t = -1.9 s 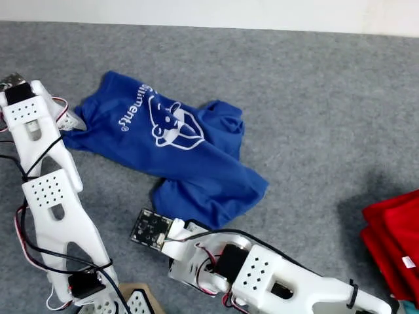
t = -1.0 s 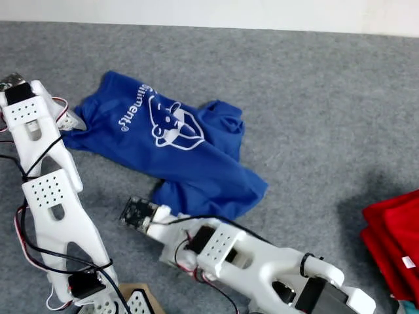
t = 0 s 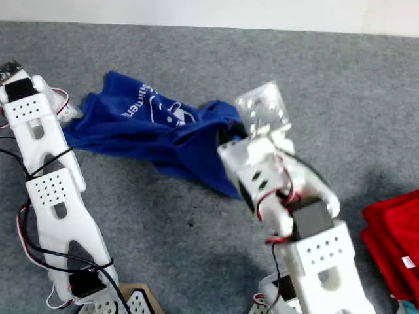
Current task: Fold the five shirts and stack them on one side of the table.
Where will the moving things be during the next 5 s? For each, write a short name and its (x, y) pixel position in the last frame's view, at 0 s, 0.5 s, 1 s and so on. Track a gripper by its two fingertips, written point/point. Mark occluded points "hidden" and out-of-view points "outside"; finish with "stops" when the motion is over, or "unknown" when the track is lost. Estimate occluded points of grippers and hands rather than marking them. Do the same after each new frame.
blue shirt with white logo: (165, 135) (170, 133) (182, 128) (189, 126) (186, 128) (183, 131) (181, 132) stops
left gripper: (83, 115)/(63, 122) (67, 100)/(46, 109) (95, 94)/(71, 104) (119, 94)/(90, 104) (121, 107)/(86, 114) (108, 114)/(74, 122) (108, 110)/(75, 118) (107, 106)/(76, 115) (107, 106)/(76, 115) (105, 127)/(72, 130) (107, 133)/(77, 135)
right gripper: (225, 130)/(231, 127) (242, 96)/(249, 94) (263, 78)/(270, 76) (275, 70)/(281, 68) (270, 78)/(276, 77) (264, 86)/(270, 85) (261, 91)/(267, 90) (257, 96)/(264, 95) (255, 99)/(261, 97) (250, 99)/(257, 98) (249, 99)/(256, 98)

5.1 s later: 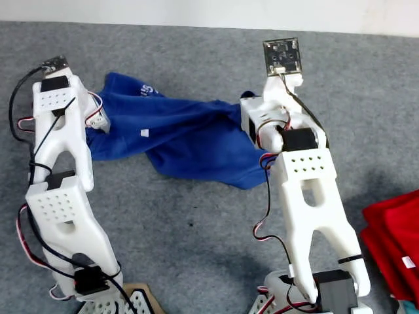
blue shirt with white logo: (178, 133) (179, 133) (176, 131) (182, 133) (180, 138) (178, 140) (177, 141) stops
left gripper: (108, 133)/(79, 135) (104, 142)/(96, 141) (94, 119)/(88, 119) outside (27, 92)/(7, 105) (58, 105)/(34, 114) (96, 121)/(68, 126) (118, 131)/(87, 134) (129, 138)/(96, 139) (129, 144)/(107, 144) (121, 145)/(115, 144)
right gripper: (249, 99)/(256, 98) (249, 99)/(256, 98) (245, 105)/(252, 104) (273, 93)/(280, 92) (281, 103)/(288, 102) (278, 111)/(286, 110) (276, 118)/(283, 117) (274, 122)/(281, 120) stops

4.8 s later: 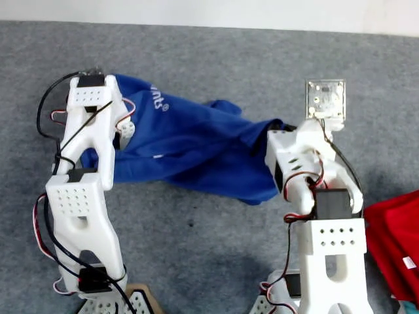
blue shirt with white logo: (177, 144) (177, 145) (177, 146) (177, 146) (177, 146) (177, 146) (177, 146) (177, 145) (177, 143) (166, 143) (165, 144)
left gripper: (122, 149)/(116, 148) (118, 139)/(113, 137) (118, 141)/(103, 139) (119, 148)/(100, 145) (122, 159)/(100, 153) (120, 162)/(103, 158) (118, 166)/(107, 163) (115, 163)/(109, 162) (107, 137)/(102, 137) (68, 126)/(62, 127) (58, 124)/(51, 125)

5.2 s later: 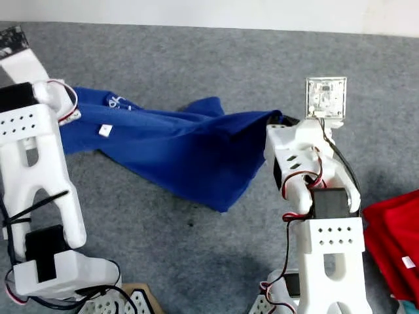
blue shirt with white logo: (169, 144) (171, 146) (174, 147) (174, 148) (175, 148) (171, 144) (167, 138) (162, 126) (141, 98) (174, 217) (153, 179)
left gripper: (67, 123)/(60, 124) (78, 134)/(63, 137) (89, 145)/(65, 149) (94, 146)/(69, 151) (95, 147)/(85, 149) (83, 124)/(77, 125) (68, 94)/(62, 95) (46, 61)/(40, 62) outside outside outside
right gripper: (273, 116)/(280, 115) (272, 116)/(279, 115) (271, 116)/(278, 115) (271, 116)/(278, 114) (271, 116)/(278, 114) (272, 114)/(279, 113) (274, 112)/(281, 110) (281, 98)/(288, 97) (304, 63)/(316, 61) (380, 151)/(395, 144) (319, 97)/(330, 92)

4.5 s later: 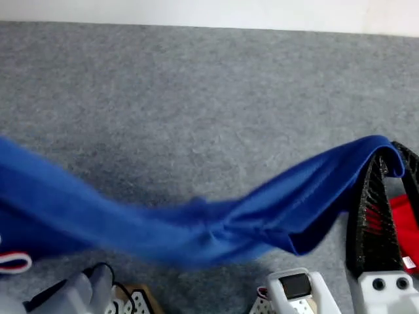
blue shirt with white logo: (174, 217) (153, 179) (133, 141) (128, 124) (135, 121) (140, 128) (141, 145) (141, 162) (136, 166) stops
left gripper: outside outside (4, 27)/(0, 29) (12, 21)/(7, 22) (25, 12)/(19, 13) (42, 36)/(36, 37) (50, 90)/(44, 92) (43, 119)/(37, 120) (39, 135)/(33, 135) (30, 141)/(24, 142) (25, 140)/(19, 140)
right gripper: (380, 151)/(395, 144) (319, 97)/(330, 92) (258, 43)/(266, 40) (231, 13)/(237, 12) (227, 0)/(233, 0) (230, 11)/(237, 9) (223, 51)/(228, 50) (206, 102)/(211, 99) (214, 145)/(219, 142) (209, 190)/(214, 187) (201, 221)/(205, 218)

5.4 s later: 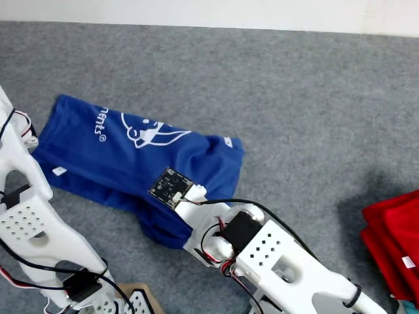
left gripper: (32, 152)/(26, 152) (31, 150)/(9, 156) outside (74, 135)/(43, 143) (85, 142)/(54, 151) (91, 147)/(60, 156) stops
right gripper: (192, 238)/(196, 234) (191, 238)/(197, 232) (193, 219)/(212, 200) (185, 247)/(201, 217) (184, 252)/(197, 227) (185, 246)/(193, 233) (189, 207)/(193, 203) (195, 175)/(200, 171) (197, 160)/(215, 136) (185, 197)/(209, 164) (165, 220)/(186, 193)

